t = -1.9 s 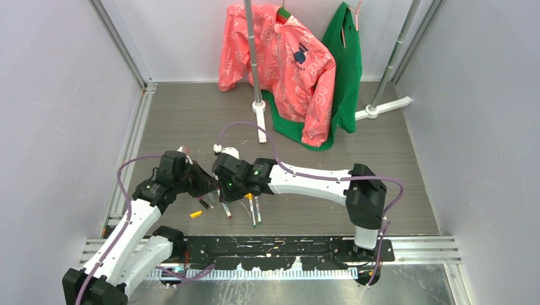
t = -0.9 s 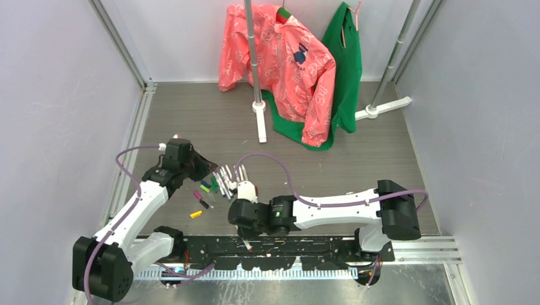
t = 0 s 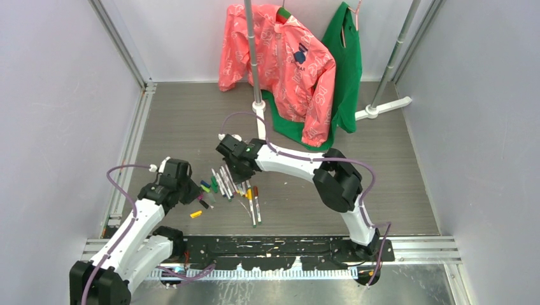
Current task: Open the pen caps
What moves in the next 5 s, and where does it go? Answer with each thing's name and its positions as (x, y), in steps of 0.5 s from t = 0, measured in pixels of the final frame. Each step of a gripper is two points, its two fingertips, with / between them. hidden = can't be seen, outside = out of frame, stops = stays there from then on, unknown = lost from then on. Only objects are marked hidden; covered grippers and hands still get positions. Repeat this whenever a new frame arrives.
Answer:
robot's left gripper: (199, 192)/(200, 191) (196, 199)/(200, 194) (193, 199)/(198, 193) (191, 192)/(196, 186) (194, 189)/(200, 183) (197, 184)/(203, 179) (199, 184)/(205, 178) (199, 183)/(205, 178) (201, 183)/(207, 178) (201, 182)/(207, 177) (206, 181)/(212, 175)
robot's right gripper: (237, 182)/(238, 182) (236, 185)/(237, 185) (235, 186)/(239, 184) (239, 179)/(244, 177) (265, 190)/(272, 188) (270, 198)/(277, 196) (256, 205)/(264, 202) (255, 209)/(262, 206) (253, 210)/(259, 209) (256, 211)/(257, 211) (265, 210)/(267, 210)

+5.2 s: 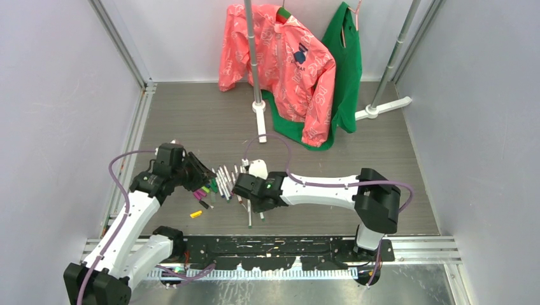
white pen with brown tip: (257, 203) (241, 196) (234, 195) (228, 193) (227, 191) (225, 188) (224, 186) (224, 187) (224, 190) (231, 195) (254, 193)
robot's left gripper: (209, 180)/(215, 175) (217, 180)/(223, 172) (220, 179)/(227, 171) (221, 177)/(228, 170) (223, 176)/(228, 171) (225, 175)/(226, 173) (225, 175)/(227, 173) (223, 177)/(227, 172) (223, 177)/(224, 175) (218, 170)/(219, 169) (215, 174)/(217, 173)
robot's right gripper: (259, 206)/(261, 205) (244, 199)/(245, 198) (237, 199)/(239, 198) (231, 197)/(232, 196) (229, 194)/(231, 193) (226, 191)/(227, 190) (223, 191)/(227, 190) (221, 191)/(223, 191) (222, 193)/(224, 193) (232, 202)/(234, 202) (255, 193)/(257, 193)

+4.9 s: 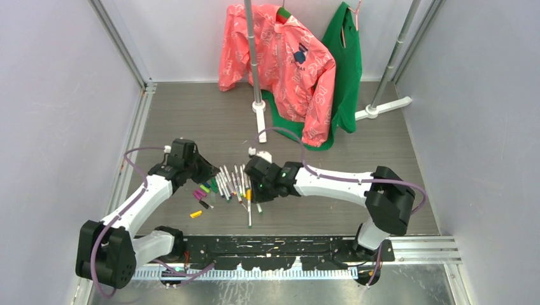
white pen with brown tip: (255, 198) (248, 166) (253, 172) stops
white pen with yellow tip: (250, 211) (250, 211) (250, 211) (250, 211) (250, 211) (250, 211) (250, 211) (251, 212) (248, 212) (232, 211) (230, 209)
robot's left gripper: (216, 172)/(218, 171) (208, 184)/(210, 182) (206, 192)/(210, 188) (205, 193)/(209, 189) (203, 186)/(207, 181) (204, 189)/(208, 185) (203, 190)/(208, 186) (206, 190)/(212, 185) (220, 186)/(225, 181) (225, 185)/(230, 180) (225, 189)/(230, 183)
robot's right gripper: (254, 199)/(256, 199) (248, 171)/(250, 171) (252, 176)/(254, 176) (249, 177)/(255, 176) (247, 183)/(253, 182) (246, 215)/(252, 212) (249, 216)/(253, 215) (257, 219)/(258, 218) (250, 218)/(251, 218) (233, 214)/(234, 214) (231, 213)/(232, 213)

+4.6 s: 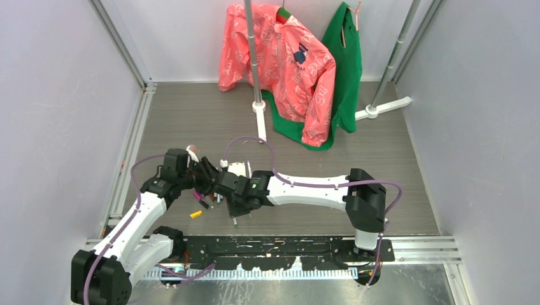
white pen with yellow tip: (231, 211) (229, 209) (228, 207) (228, 207) (235, 212) (250, 213) (253, 194) (248, 179) stops
yellow pen cap: hidden hidden hidden (221, 193) (217, 186) (211, 176) (202, 186) (195, 197) (194, 201) (194, 202) hidden
robot's left gripper: (225, 186)/(230, 180) (225, 189)/(230, 184) (226, 188)/(229, 185) (223, 189)/(225, 188) (222, 188)/(223, 186) (213, 171)/(213, 169) (200, 186)/(202, 184) (191, 195)/(193, 194) (191, 201)/(193, 199) stops
robot's right gripper: (232, 214)/(233, 214) (230, 213)/(231, 212) (228, 211)/(229, 211) (228, 212)/(229, 211) (232, 209)/(233, 209) (252, 224)/(253, 223) (257, 193)/(258, 193) (248, 184)/(249, 184) (248, 181)/(249, 181) (250, 178)/(252, 178) (248, 178)/(253, 178)

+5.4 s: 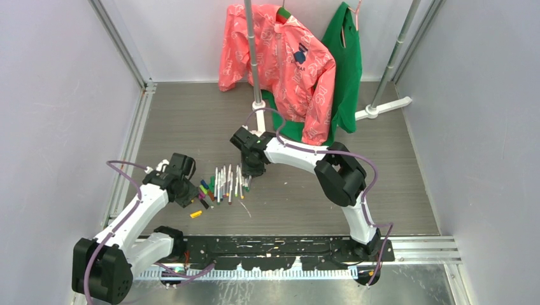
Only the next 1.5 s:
robot's left gripper: (191, 201)/(195, 196) (188, 183)/(197, 175) (178, 167)/(200, 155) (170, 164)/(195, 155)
robot's right gripper: (247, 176)/(252, 176) (251, 170)/(260, 169) (270, 156)/(285, 153) (301, 139)/(322, 140)

